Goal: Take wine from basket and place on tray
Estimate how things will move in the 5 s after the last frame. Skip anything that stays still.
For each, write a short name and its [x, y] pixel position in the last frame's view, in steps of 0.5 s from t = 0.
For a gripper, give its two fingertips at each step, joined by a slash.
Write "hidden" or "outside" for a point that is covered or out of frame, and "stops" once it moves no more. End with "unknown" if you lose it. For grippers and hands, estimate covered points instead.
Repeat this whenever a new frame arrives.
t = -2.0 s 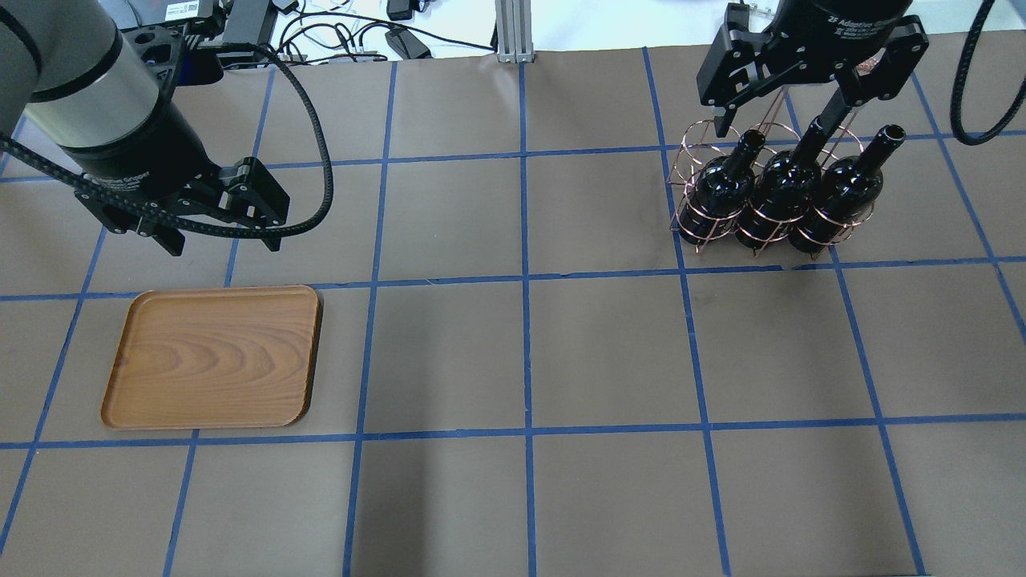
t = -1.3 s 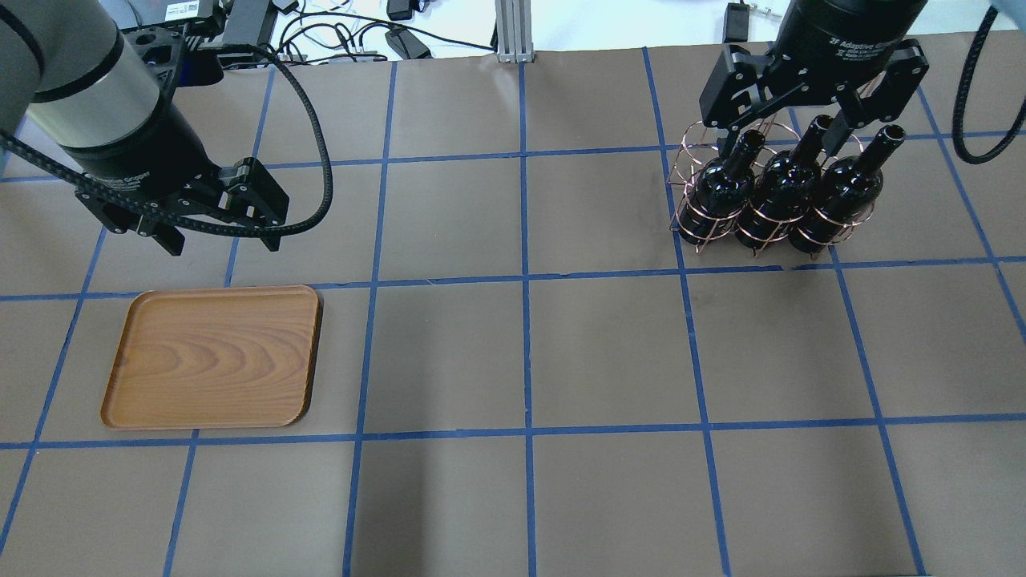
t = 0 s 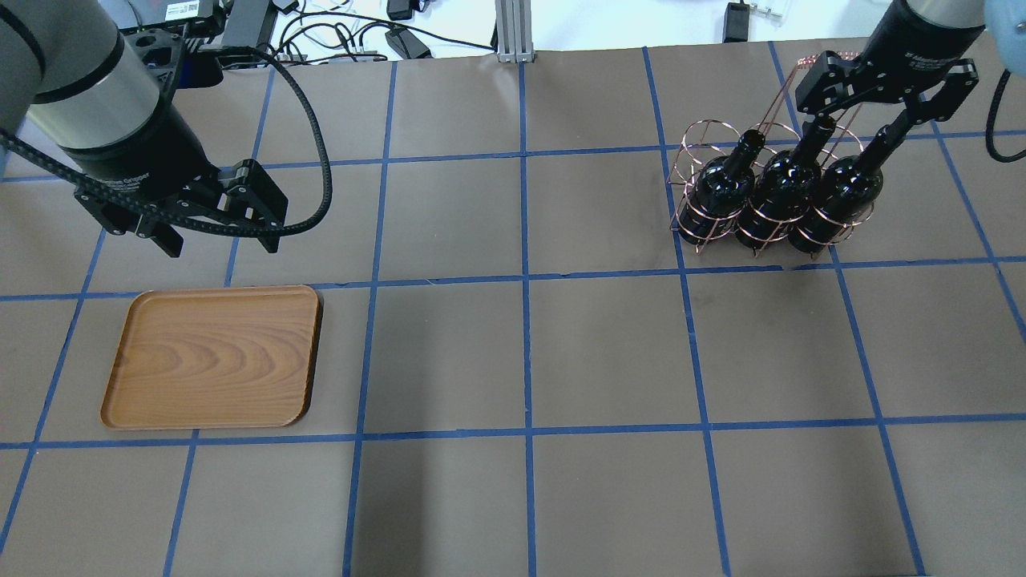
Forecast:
dark wine bottle: [782, 189] [782, 189] [782, 189] [782, 189] [782, 189] [785, 188] [799, 182] [835, 153] [774, 178] [615, 244] [490, 304]
robot's left gripper: [180, 243]/[269, 240] [189, 252]/[277, 249] [188, 246]/[277, 243] [191, 248]/[281, 246] [189, 249]/[280, 247] [190, 248]/[280, 246] [188, 247]/[277, 245] [186, 247]/[275, 245] [185, 246]/[275, 244] [160, 234]/[250, 231] [141, 230]/[232, 226]
robot's right gripper: [807, 133]/[885, 140] [784, 135]/[851, 143] [781, 139]/[843, 144] [785, 143]/[834, 146] [788, 144]/[830, 147] [798, 148]/[826, 149] [822, 136]/[849, 137] [869, 88]/[903, 89] [815, 118]/[853, 120] [589, 205]/[623, 212] [448, 281]/[475, 290]

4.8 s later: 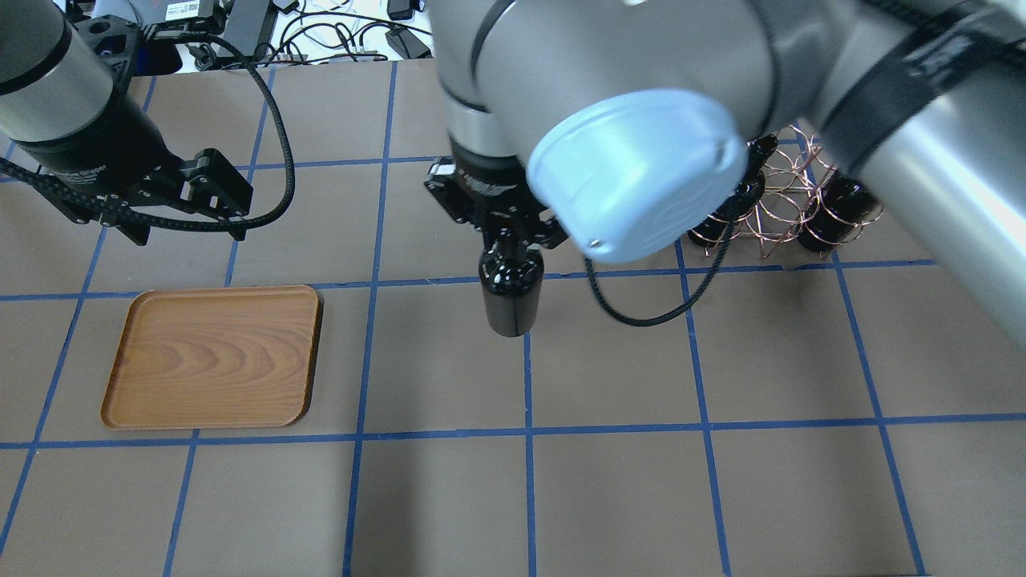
dark wine bottle: [511, 284] [468, 327] [438, 356] hidden hidden hidden [446, 378] stops
robot's left gripper: [146, 231]/[237, 227] [135, 231]/[226, 226] [126, 235]/[217, 228] [115, 245]/[208, 239] [116, 245]/[209, 239] [112, 245]/[206, 239] [132, 247]/[224, 242] [250, 264]/[338, 269] [332, 305]/[415, 320] [374, 317]/[451, 330] [391, 325]/[458, 336]
robot's right gripper: [495, 242]/[524, 251] [429, 311]/[455, 320] [419, 329]/[444, 340] [417, 339]/[441, 349] [418, 345]/[442, 355] [416, 344]/[445, 355] [454, 254]/[536, 263] [669, 163]/[762, 157] [703, 167]/[799, 159] [720, 165]/[814, 152] [726, 170]/[818, 153]

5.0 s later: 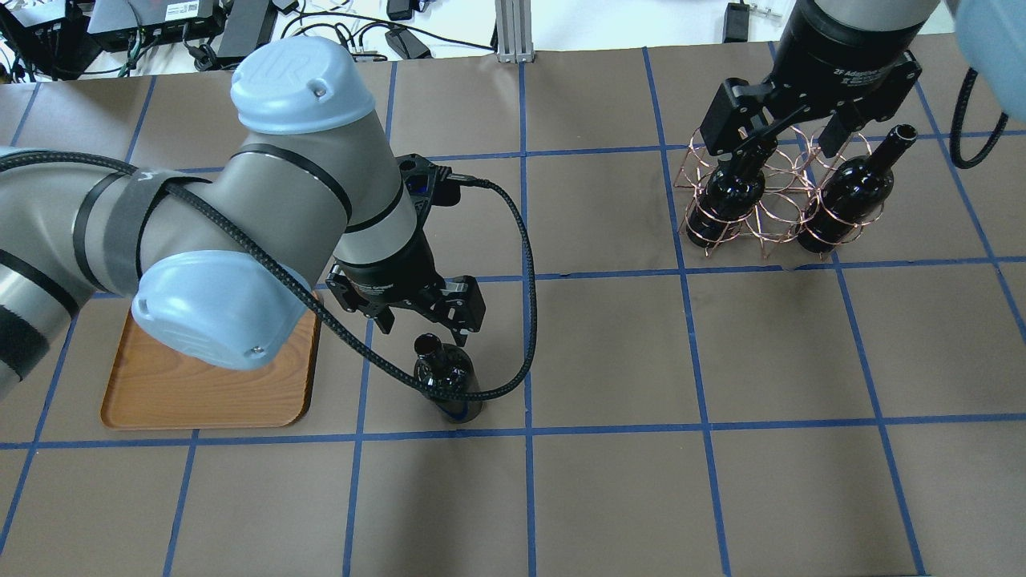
dark wine bottle: [446, 378] [446, 378] [446, 378] [444, 382] [444, 387] [451, 386] [449, 383] [451, 386] [451, 388] [426, 361] [373, 321]
robot's left gripper: [392, 326]/[458, 337] [407, 336]/[452, 343] [409, 338]/[450, 345] [407, 340]/[450, 347] [429, 350]/[429, 351] [425, 344]/[445, 347] [401, 333]/[463, 342] [402, 347]/[458, 356] [418, 354]/[445, 359] [416, 348]/[441, 352] [340, 283]/[366, 288]

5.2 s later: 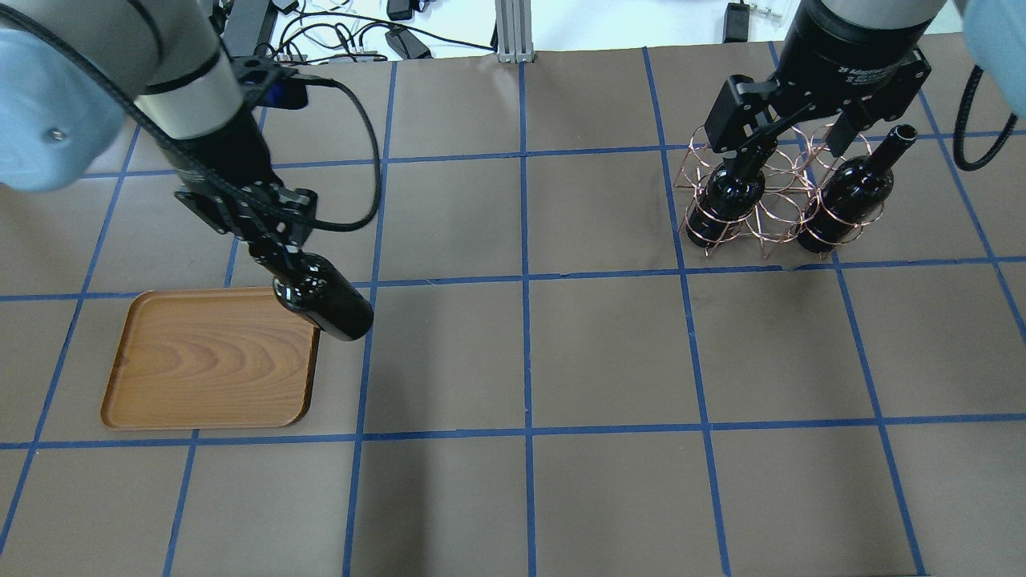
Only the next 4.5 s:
dark wine bottle: [317, 293] [194, 276] [167, 288] [174, 307] [174, 324] [169, 332] stops
robot's left gripper: [276, 255]/[301, 260] [123, 229]/[148, 235] [101, 238]/[123, 245] [110, 255]/[130, 262] [109, 272]/[129, 277] [96, 272]/[127, 279] [42, 219]/[118, 225] [80, 167]/[166, 164] [185, 151]/[270, 152] [206, 157]/[290, 157]

